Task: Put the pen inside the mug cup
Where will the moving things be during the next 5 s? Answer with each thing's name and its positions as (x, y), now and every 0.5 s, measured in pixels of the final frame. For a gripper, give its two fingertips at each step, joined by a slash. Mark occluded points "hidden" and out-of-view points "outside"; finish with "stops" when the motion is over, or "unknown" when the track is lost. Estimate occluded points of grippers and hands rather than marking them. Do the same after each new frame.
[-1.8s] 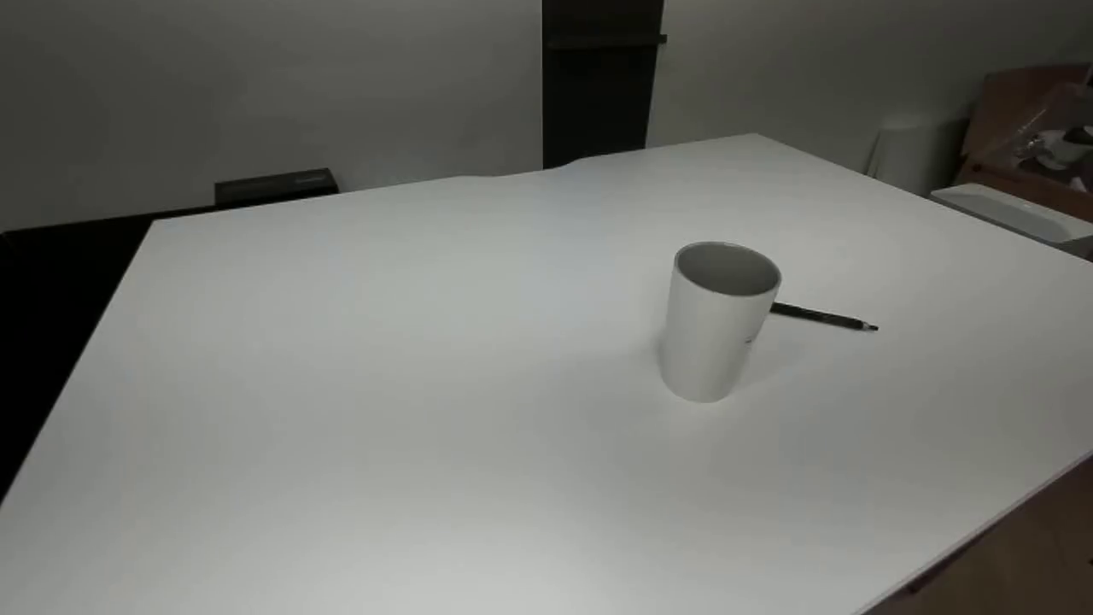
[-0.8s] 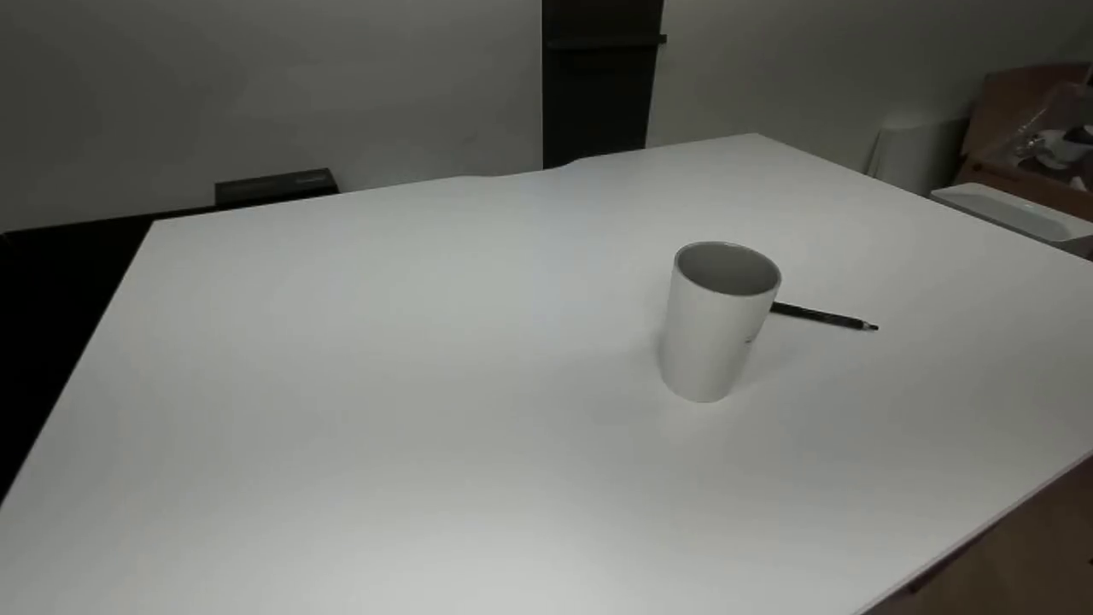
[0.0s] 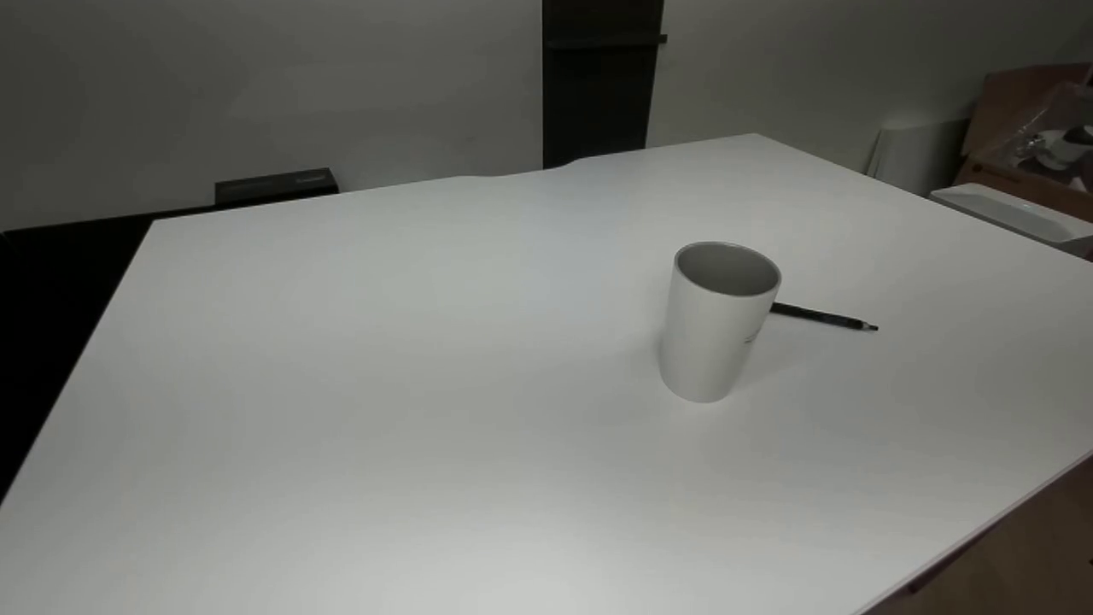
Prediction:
black pen: (811, 314) (811, 314) (811, 314) (811, 314) (811, 314) (811, 314) (811, 314) (811, 314) (807, 312) (812, 312) (840, 251)
gripper: outside outside/(1015, 20) (921, 125)/(917, 163) (924, 143)/(918, 187) (873, 199)/(855, 246) (826, 257)/(807, 297) (820, 265)/(808, 302) (825, 282)/(817, 319) (826, 302)/(824, 321) (820, 311)/(820, 318) (843, 258)/(845, 266)

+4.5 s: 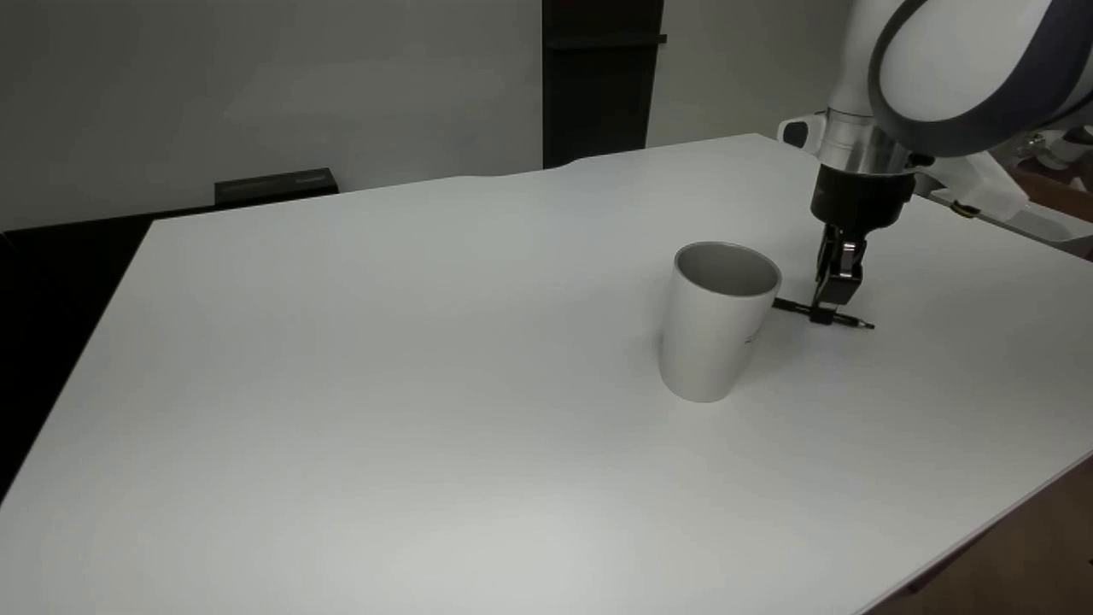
black pen: (813, 313) (842, 247) (882, 166) (923, 84) (847, 138) (836, 161) (867, 153) (873, 160) (870, 181) (904, 175) (885, 168)
gripper: (820, 311)/(820, 318) (848, 251)/(850, 258) (959, 122)/(966, 128) (938, 74)/(948, 78) (857, 135)/(864, 138) (846, 161)/(854, 163) (887, 143)/(894, 145) (885, 158)/(891, 160) (882, 182)/(887, 184) (914, 179)/(921, 181) (916, 148)/(923, 149)

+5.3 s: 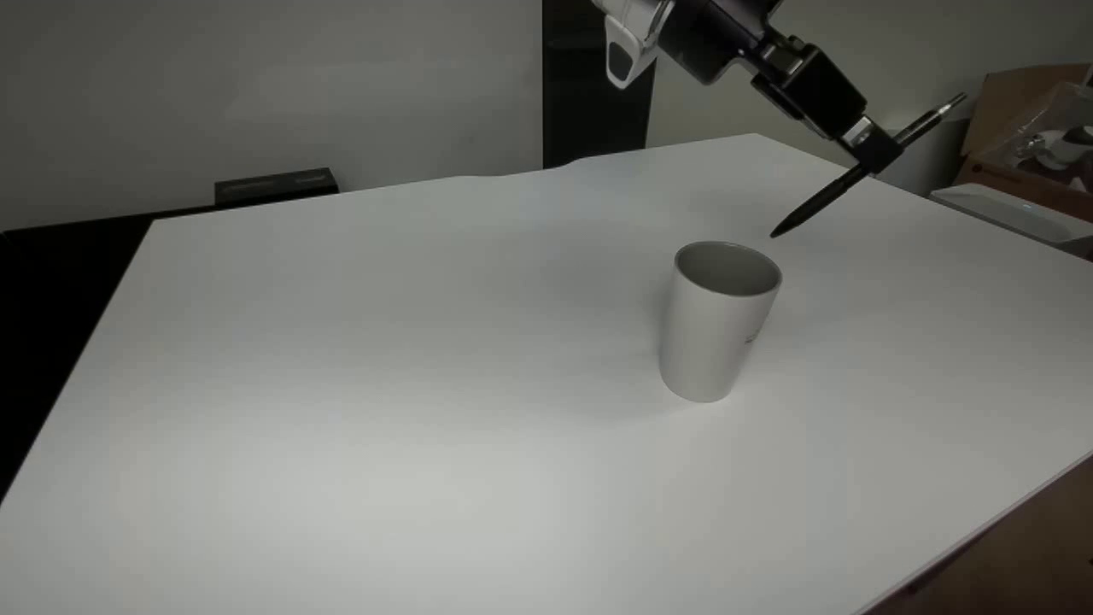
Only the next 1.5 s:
black pen: (868, 166) (824, 182) (800, 199) (744, 261)
gripper: (879, 162)/(885, 164) (827, 178)/(833, 181) (811, 197)/(816, 201) (797, 200)/(812, 208)

